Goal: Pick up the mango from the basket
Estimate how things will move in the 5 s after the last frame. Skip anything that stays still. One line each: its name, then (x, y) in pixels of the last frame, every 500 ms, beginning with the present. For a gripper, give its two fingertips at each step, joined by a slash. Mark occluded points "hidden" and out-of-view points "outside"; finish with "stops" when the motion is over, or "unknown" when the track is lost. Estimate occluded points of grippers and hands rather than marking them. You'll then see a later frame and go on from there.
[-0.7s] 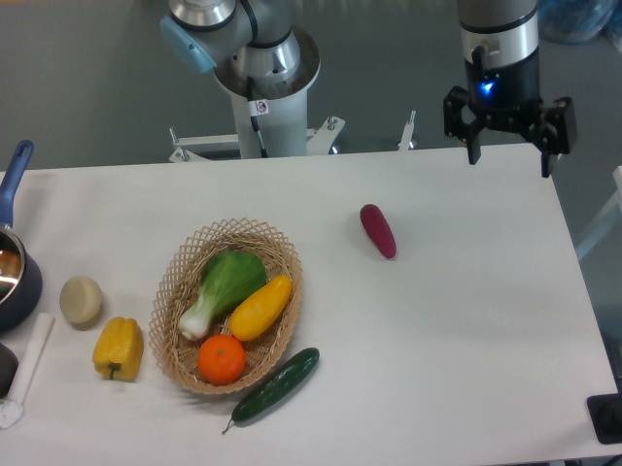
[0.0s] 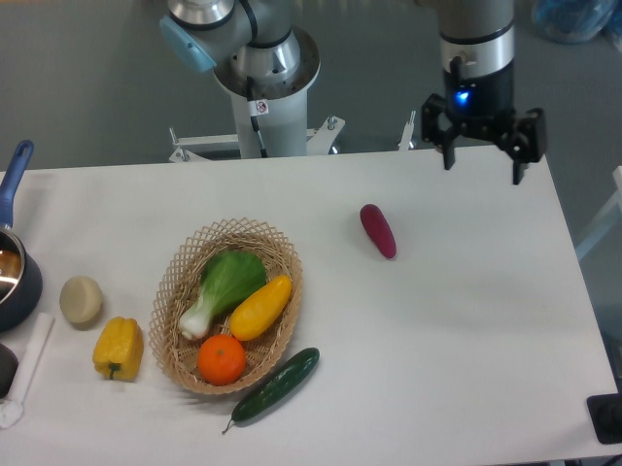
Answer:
gripper: (518, 172)/(455, 160) (458, 196)/(395, 188) (382, 254)/(324, 240) (338, 298)/(286, 277) (305, 308)/(262, 278) (296, 319)/(257, 288) (287, 321)/(249, 289) (282, 324)/(245, 292) (283, 327)/(248, 296) (277, 320)/(260, 305) (277, 320)/(262, 309)

